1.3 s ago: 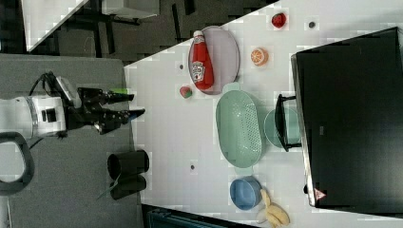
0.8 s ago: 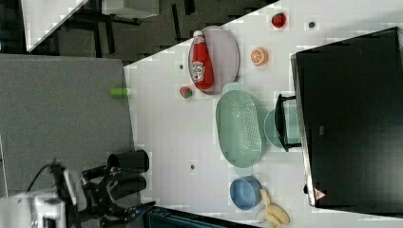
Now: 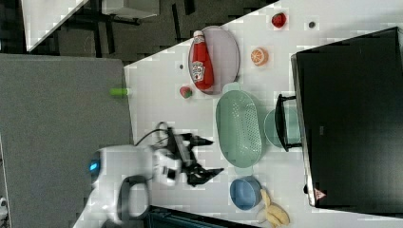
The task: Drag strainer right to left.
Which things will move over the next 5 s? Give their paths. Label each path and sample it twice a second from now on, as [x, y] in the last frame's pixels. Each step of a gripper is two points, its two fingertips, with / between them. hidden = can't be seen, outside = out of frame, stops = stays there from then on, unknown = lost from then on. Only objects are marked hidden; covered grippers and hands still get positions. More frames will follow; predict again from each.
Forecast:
green oval strainer: [239, 129] [239, 129] [238, 131] [235, 133] [227, 138] [217, 139] [205, 136] [194, 136] [183, 135] [176, 138] [170, 140]
black robot gripper: [213, 142]/[224, 169] [221, 122]/[229, 148] [230, 117]/[236, 141] [236, 122]/[241, 146] [227, 125]/[230, 148] [215, 126]/[218, 149] [202, 126]/[204, 148] [191, 126]/[193, 147] [180, 125]/[183, 147] [175, 128]/[177, 148] [170, 130]/[171, 150]

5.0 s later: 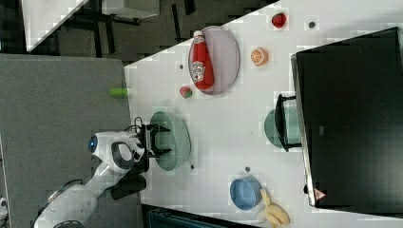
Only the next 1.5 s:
black robot gripper: [171, 130]/[171, 150] [167, 131]/[168, 151] [163, 132]/[164, 152] [161, 133]/[162, 153]

